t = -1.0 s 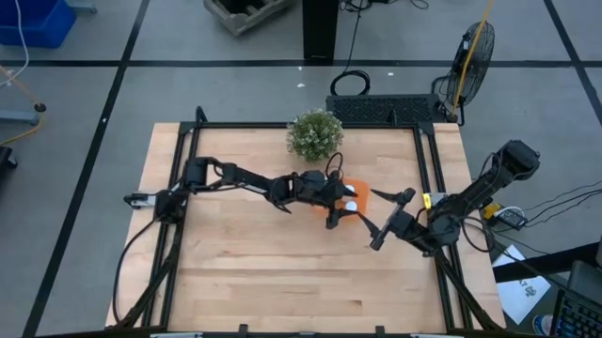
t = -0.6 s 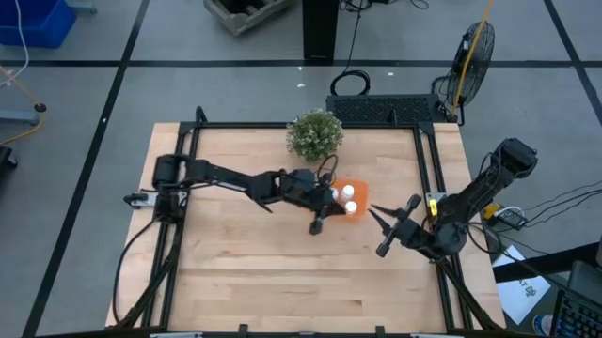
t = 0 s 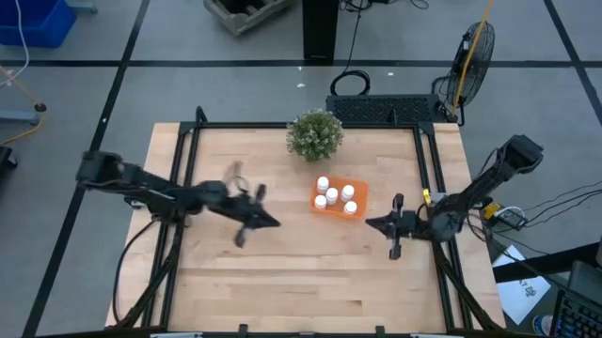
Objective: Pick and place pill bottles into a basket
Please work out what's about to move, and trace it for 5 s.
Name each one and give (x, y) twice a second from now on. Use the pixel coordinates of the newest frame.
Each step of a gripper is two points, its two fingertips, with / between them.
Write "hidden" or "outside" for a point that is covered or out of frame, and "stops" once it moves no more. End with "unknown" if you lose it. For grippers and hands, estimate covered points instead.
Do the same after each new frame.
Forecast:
robot's left gripper: (282, 226)/(282, 226) (249, 208)/(249, 208) (242, 193)/(242, 193) (234, 205)/(234, 207) stops
robot's right gripper: (365, 222)/(365, 222) (379, 203)/(379, 203) (388, 190)/(388, 190) (383, 212)/(383, 212) (381, 205)/(381, 205) stops

